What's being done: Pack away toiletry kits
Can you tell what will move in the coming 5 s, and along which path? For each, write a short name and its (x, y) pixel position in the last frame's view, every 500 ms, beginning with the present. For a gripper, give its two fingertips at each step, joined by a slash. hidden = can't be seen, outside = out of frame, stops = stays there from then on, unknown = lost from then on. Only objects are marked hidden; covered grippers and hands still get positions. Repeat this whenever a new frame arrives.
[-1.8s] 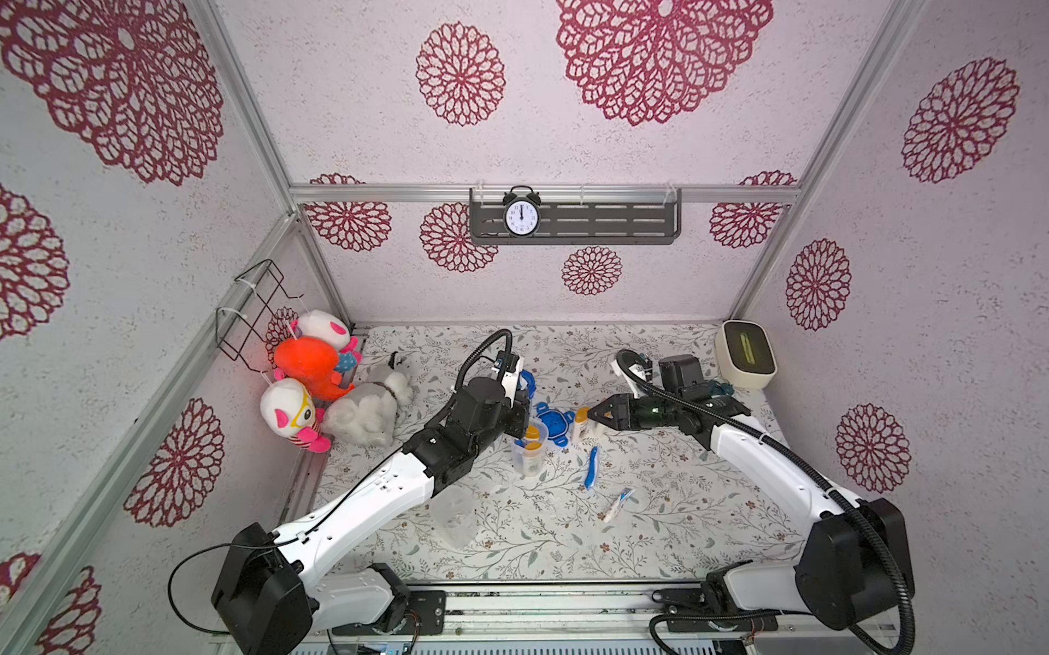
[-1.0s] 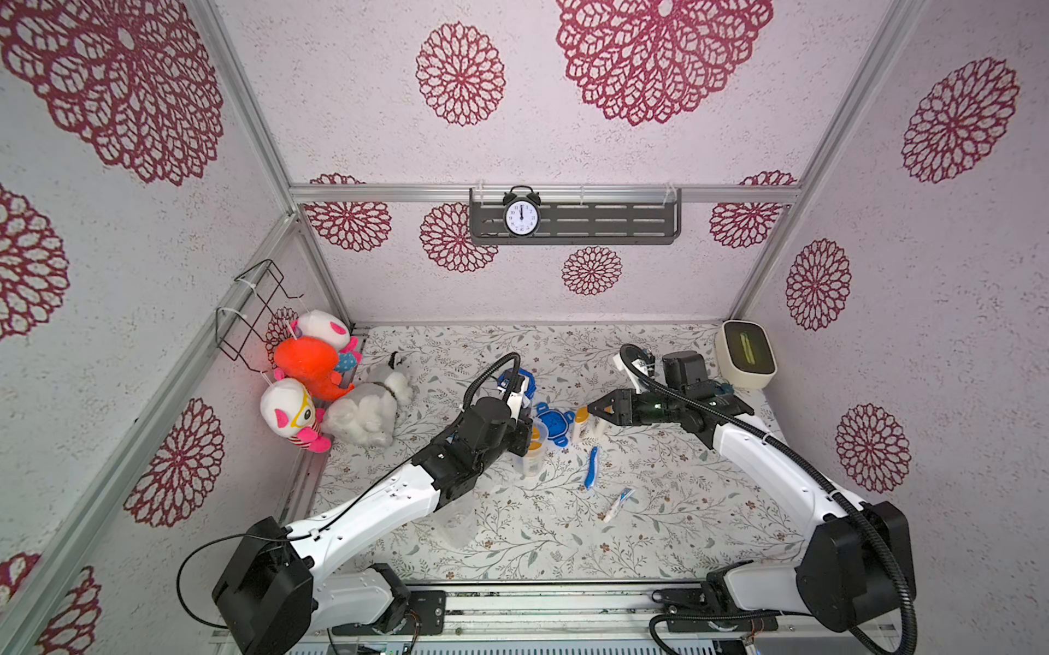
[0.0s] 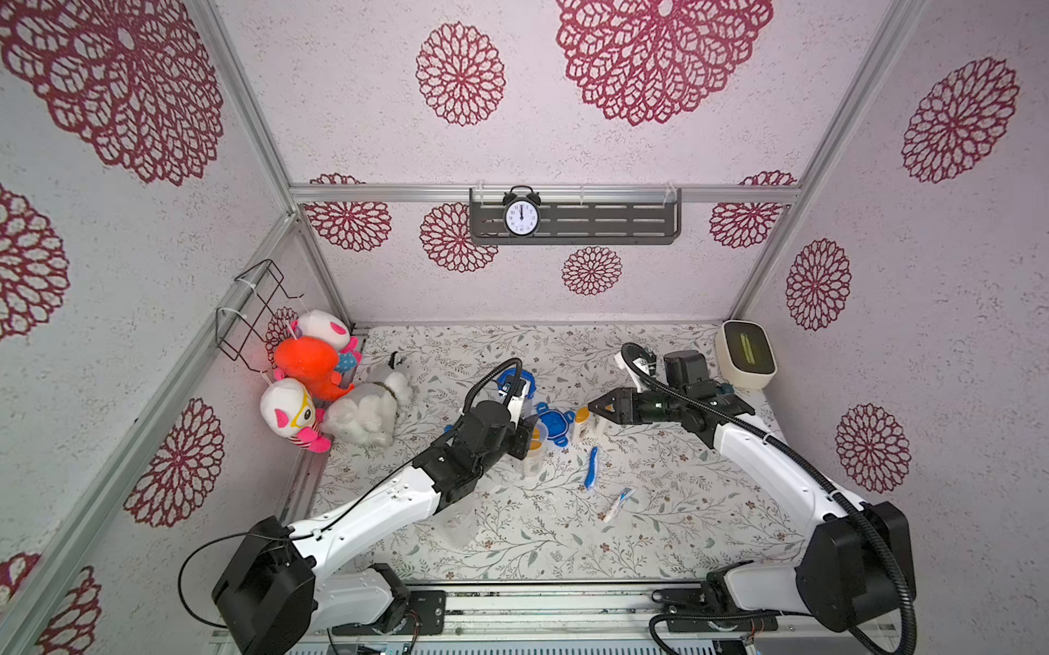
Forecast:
robot's left gripper: (516, 409)/(536, 417) (472, 404)/(493, 404) (424, 431)/(451, 418) (429, 443)/(453, 432) (435, 429)/(452, 422) (441, 429)/(455, 424) (445, 428)/(456, 424) (448, 436)/(461, 431) (450, 434)/(463, 429) (448, 432)/(463, 425) (454, 459)/(469, 450)
robot's right gripper: (589, 407)/(598, 408) (601, 405)/(613, 404) (596, 404)/(607, 404) (600, 401)/(610, 402) (597, 400)/(605, 402) (600, 398)/(609, 400) (602, 401)/(610, 403) (602, 400)/(611, 402) (603, 399)/(611, 401) (605, 400)/(613, 402) (608, 394)/(617, 394)

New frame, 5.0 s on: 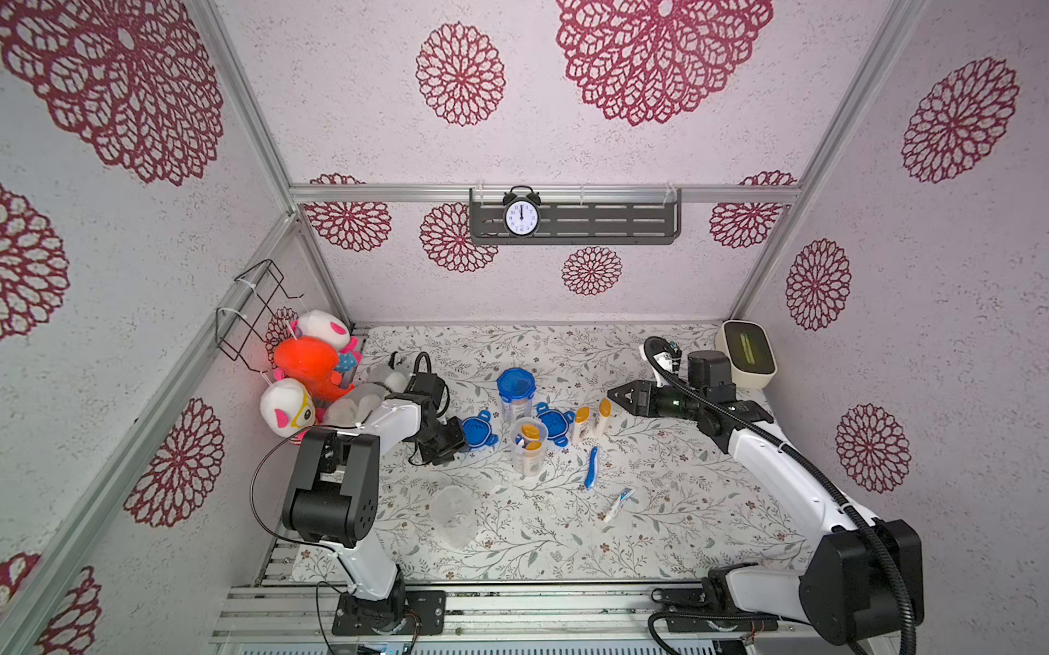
blue clip-on lid: (475, 431) (474, 431) (474, 431) (474, 432) (480, 434) (444, 373) (487, 362) (530, 350) (549, 343) (552, 338) (554, 350)
robot's left gripper: (454, 459)/(469, 450) (454, 459)/(467, 449) (454, 452)/(463, 444) (456, 449)/(461, 445) (458, 441)/(460, 439) (429, 378)/(432, 377) (469, 341)/(471, 342) (520, 349)/(522, 350) (548, 361)/(550, 363) (549, 358)/(550, 360) (526, 353)/(545, 385)
robot's right gripper: (608, 394)/(617, 394) (608, 394)/(618, 395) (608, 394)/(618, 395) (608, 394)/(618, 395) (610, 394)/(619, 395) (589, 388)/(601, 385) (543, 356)/(553, 354) (539, 333)/(548, 342) (545, 333)/(554, 342) (557, 337)/(559, 340) (570, 349)/(572, 350)

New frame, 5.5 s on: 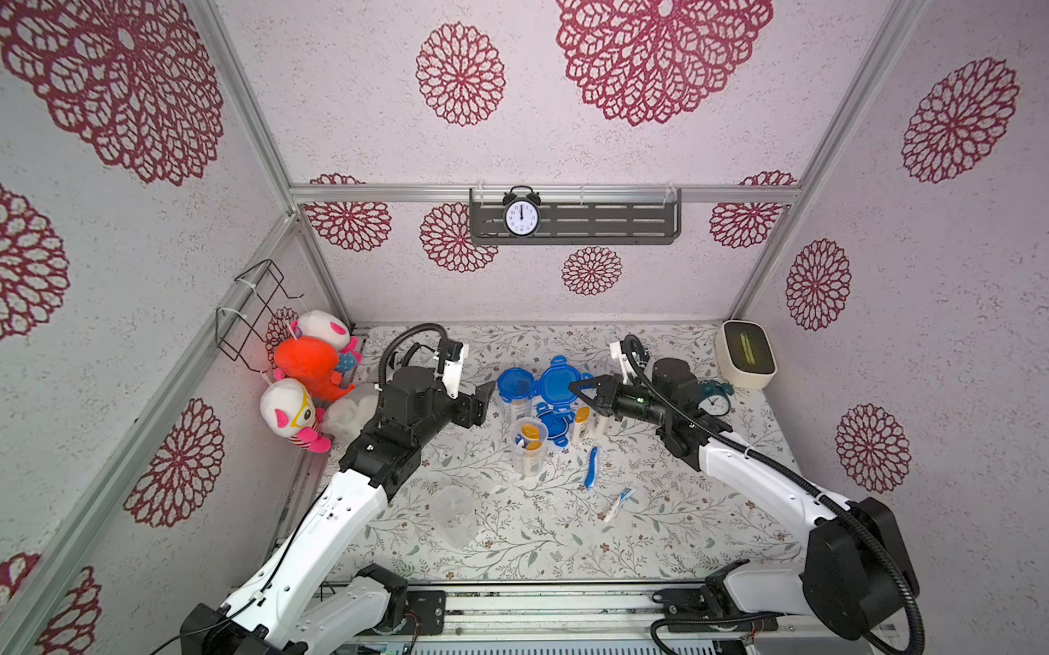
blue clip-on lid: (559, 383) (541, 416) (532, 432) stops
robot's left gripper: (457, 372)/(492, 383) (469, 383)/(501, 379) (478, 407)/(513, 408) (487, 412)/(521, 415) (493, 417)/(524, 421) (502, 422)/(521, 424) stops
robot's right gripper: (569, 386)/(571, 388) (549, 422)/(551, 424) (536, 440)/(537, 443) (542, 431)/(543, 433) (535, 435)/(536, 438) (534, 435)/(535, 439) (533, 434)/(535, 438) (537, 429)/(541, 439) (559, 442)/(566, 454) (574, 420)/(588, 428) (554, 417)/(570, 418)

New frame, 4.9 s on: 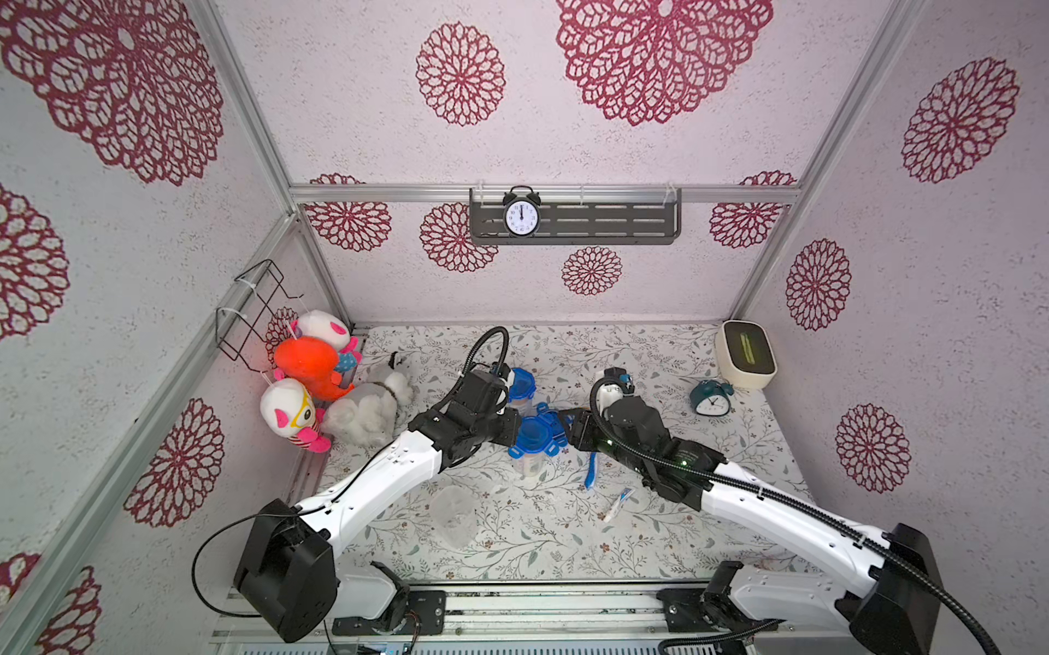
robot's left gripper: (506, 418)/(520, 421) (505, 417)/(520, 420) (512, 415)/(529, 420) (511, 417)/(529, 422) (496, 418)/(515, 421) (494, 416)/(513, 418) (493, 415)/(513, 418) (493, 417)/(512, 420) (494, 417)/(513, 420) (488, 417)/(512, 420) (466, 415)/(493, 413)
robot's right gripper: (559, 414)/(577, 417) (564, 452)/(567, 452) (555, 460)/(556, 460) (557, 456)/(560, 455) (560, 432)/(570, 429) (562, 428)/(566, 427) (557, 434)/(560, 433) (556, 440)/(559, 439) (553, 444)/(556, 443) (549, 438)/(581, 427) (515, 429)/(553, 409)

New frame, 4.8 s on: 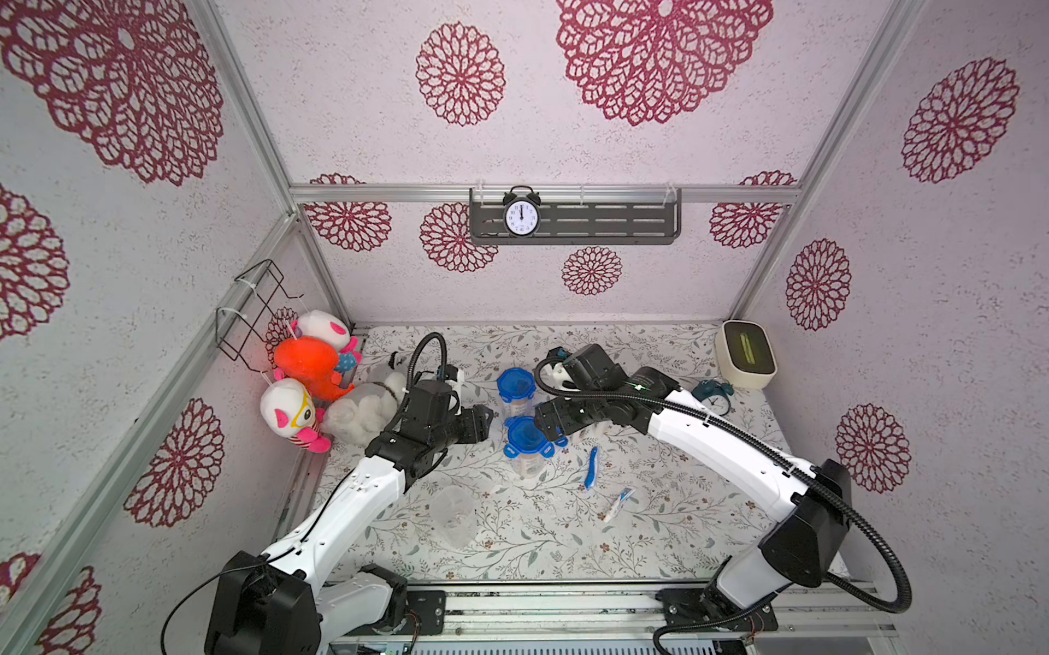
robot's left gripper: (467, 416)/(493, 414) (464, 414)/(492, 411) (464, 413)/(492, 410) (464, 413)/(492, 410) (463, 413)/(492, 410) (463, 413)/(491, 410) (464, 413)/(492, 410) (464, 409)/(501, 411) (504, 407)/(542, 430) (510, 418)/(546, 442) (509, 423)/(543, 449)
robot's right gripper: (535, 424)/(573, 407) (509, 433)/(544, 410) (511, 441)/(543, 413) (511, 445)/(542, 417) (512, 447)/(543, 421) (513, 446)/(541, 423) (511, 449)/(542, 424) (531, 416)/(568, 399) (600, 406)/(632, 410) (614, 394)/(640, 399) (613, 395)/(638, 401)

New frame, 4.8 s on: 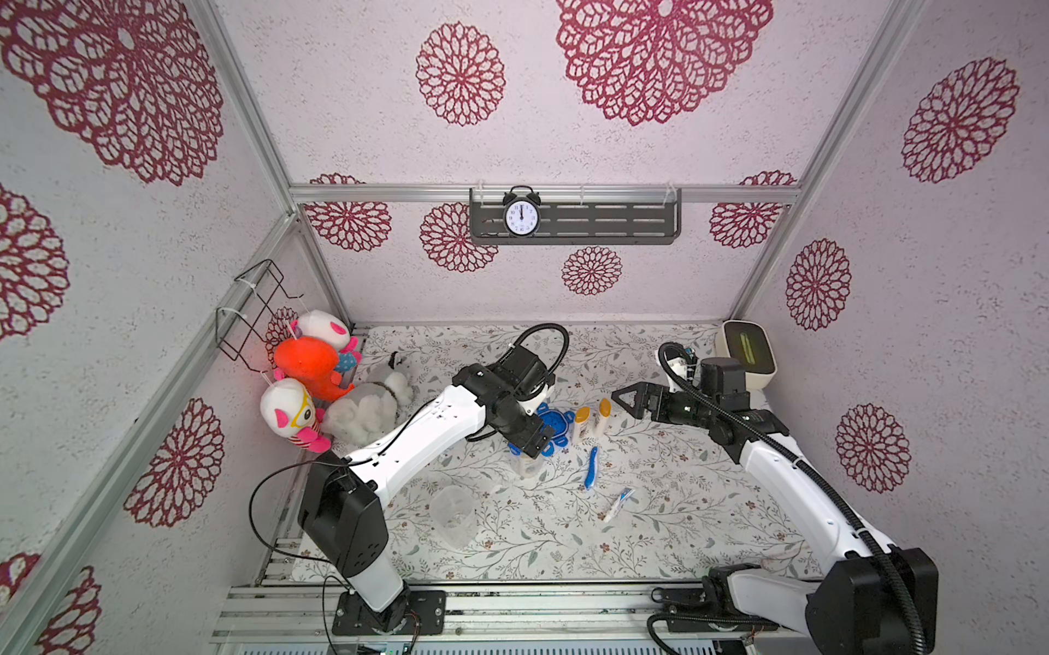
blue clip-on lid: (529, 436) (529, 436) (531, 436) (526, 436) (500, 427) (474, 419) (449, 406) stops
clear container with toiletries: (529, 449) (529, 449) (531, 449) (528, 449) (502, 440) (477, 432) (452, 419) stops
robot's left gripper: (510, 422)/(544, 447) (511, 423)/(545, 449) (515, 422)/(549, 447) (516, 425)/(548, 448) (513, 424)/(545, 445) (466, 410)/(502, 421) (430, 399)/(471, 404) (419, 393)/(461, 396) (411, 404)/(451, 401) (415, 469)/(439, 467) (423, 512)/(449, 507)
robot's right gripper: (613, 395)/(638, 400) (614, 396)/(639, 402) (618, 398)/(642, 403) (620, 397)/(644, 403) (621, 395)/(645, 402) (621, 393)/(645, 401) (623, 395)/(647, 402) (625, 396)/(649, 403) (627, 403)/(655, 409) stops

